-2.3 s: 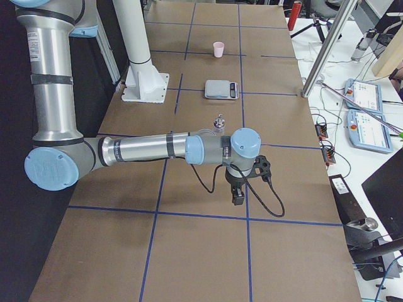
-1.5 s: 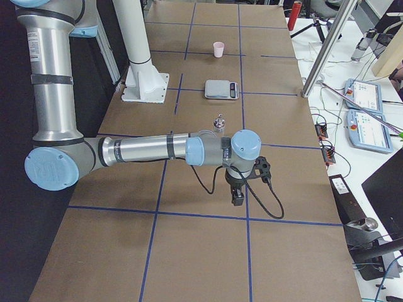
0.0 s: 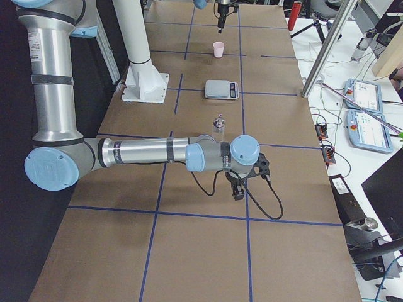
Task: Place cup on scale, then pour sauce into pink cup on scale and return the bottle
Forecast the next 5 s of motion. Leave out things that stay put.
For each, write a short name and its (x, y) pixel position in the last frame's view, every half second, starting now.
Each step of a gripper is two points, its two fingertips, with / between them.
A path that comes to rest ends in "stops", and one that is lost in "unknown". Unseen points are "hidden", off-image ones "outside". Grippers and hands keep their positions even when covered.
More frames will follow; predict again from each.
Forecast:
pink cup: (219, 49) (219, 49) (219, 49) (219, 50) (221, 52) (222, 58) (221, 68) (219, 78) (219, 81) stops
robot's left gripper: (223, 30)/(220, 34) (221, 38)/(218, 43) (219, 41)/(216, 46) (218, 45)/(217, 48) (222, 47)/(221, 47) (221, 58)/(221, 58) (220, 75)/(220, 75) (218, 78)/(218, 79) (218, 78)/(218, 78) (218, 75)/(218, 78) (217, 66)/(217, 68)
robot's right gripper: (230, 173)/(235, 194) (230, 176)/(235, 197) (230, 177)/(235, 198) (230, 177)/(235, 198) (231, 176)/(236, 197) (233, 174)/(238, 195) (233, 173)/(238, 194) (233, 173)/(238, 194) (233, 173)/(239, 194) (234, 172)/(239, 193) (235, 161)/(241, 181)

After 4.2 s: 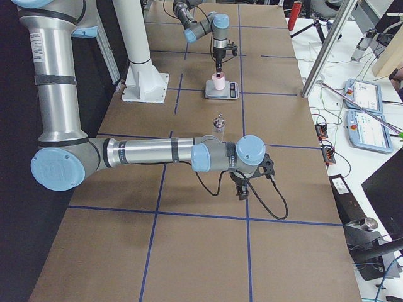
robot's left gripper: (218, 78)/(218, 78) (217, 72)/(217, 74) (217, 62)/(217, 65) (222, 58)/(223, 61) (225, 55)/(226, 57) (228, 49)/(229, 51) stops
robot's right gripper: (233, 173)/(239, 194) (235, 170)/(240, 191) (232, 148)/(236, 168) (216, 115)/(217, 134) (206, 107)/(206, 124) (206, 116)/(205, 131) (209, 121)/(208, 135) (213, 127)/(212, 141) (215, 127)/(214, 140) stops

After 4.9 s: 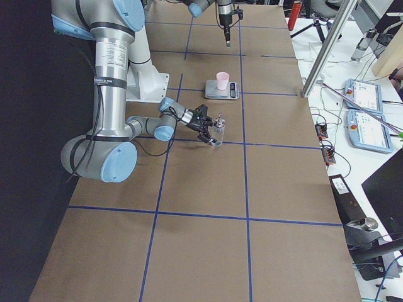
clear glass sauce bottle: (218, 131) (218, 131) (218, 131) (218, 131) (219, 126) (221, 121) (222, 115) (223, 108) (224, 100) (226, 95) (228, 90)
robot's left gripper: (228, 45)/(229, 48) (228, 45)/(229, 48) (229, 45)/(229, 48) (228, 46)/(229, 48) (228, 46)/(229, 48) (228, 46)/(228, 48) (228, 46)/(228, 49) (228, 46)/(228, 49) (228, 46)/(228, 49) (228, 46)/(228, 48) (234, 40)/(234, 42)
robot's right gripper: (217, 129)/(216, 142) (218, 129)/(217, 141) (218, 130)/(217, 142) (218, 131)/(218, 142) (221, 130)/(220, 140) (223, 124)/(222, 133) (224, 115)/(225, 123) (224, 109)/(226, 115) (225, 102)/(228, 107) (227, 96)/(230, 99) (228, 95)/(232, 94)

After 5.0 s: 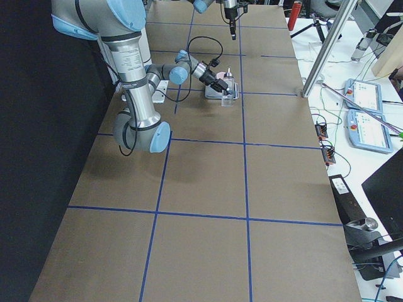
clear glass sauce bottle: (228, 89) (229, 90) (231, 90) (231, 90) (231, 89) (232, 88) (232, 87) (231, 88) (229, 90) (227, 91) (226, 102)
robot's right gripper: (228, 95)/(232, 94) (229, 96)/(234, 91) (231, 95)/(236, 88) (232, 94)/(237, 86) (232, 93)/(237, 84) (233, 93)/(238, 83) (233, 93)/(238, 83) (232, 92)/(237, 84) (229, 94)/(233, 90) (229, 95)/(230, 97) (231, 102)/(230, 108)

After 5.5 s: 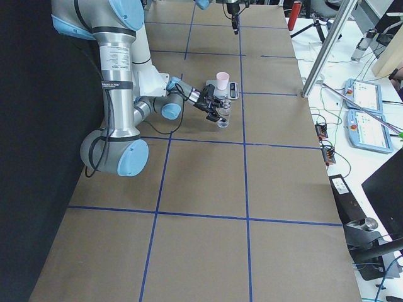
clear glass sauce bottle: (224, 112) (223, 122) (223, 125) (222, 127) stops
robot's left gripper: (237, 33)/(237, 36) (237, 32)/(236, 35) (236, 32)/(236, 35) (236, 32)/(236, 35) (236, 31)/(236, 35) (236, 31)/(236, 35) (236, 31)/(236, 35) (236, 31)/(235, 34) (236, 31)/(235, 35) (236, 30)/(235, 34) (246, 13)/(244, 17)
robot's right gripper: (227, 112)/(226, 121) (226, 122)/(224, 131) (226, 125)/(224, 134) (226, 126)/(224, 135) (226, 127)/(224, 136) (225, 124)/(222, 136) (218, 124)/(215, 136) (207, 128)/(204, 141) (201, 140)/(200, 154) (212, 153)/(213, 168) (228, 161)/(231, 178)

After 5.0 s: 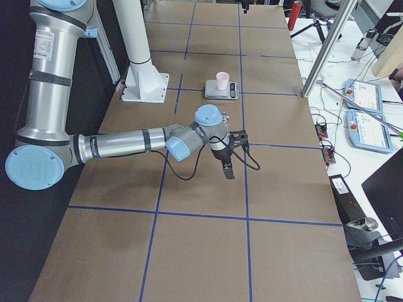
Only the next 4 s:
robot's left gripper: (247, 11)/(245, 14) outside outside outside outside outside stops
robot's right gripper: (229, 161)/(232, 178) (232, 166)/(237, 186) (225, 170)/(230, 191) (224, 171)/(228, 192) (229, 170)/(233, 191) (229, 170)/(232, 191) (229, 171)/(233, 192) (227, 174)/(230, 194) (226, 176)/(228, 196)

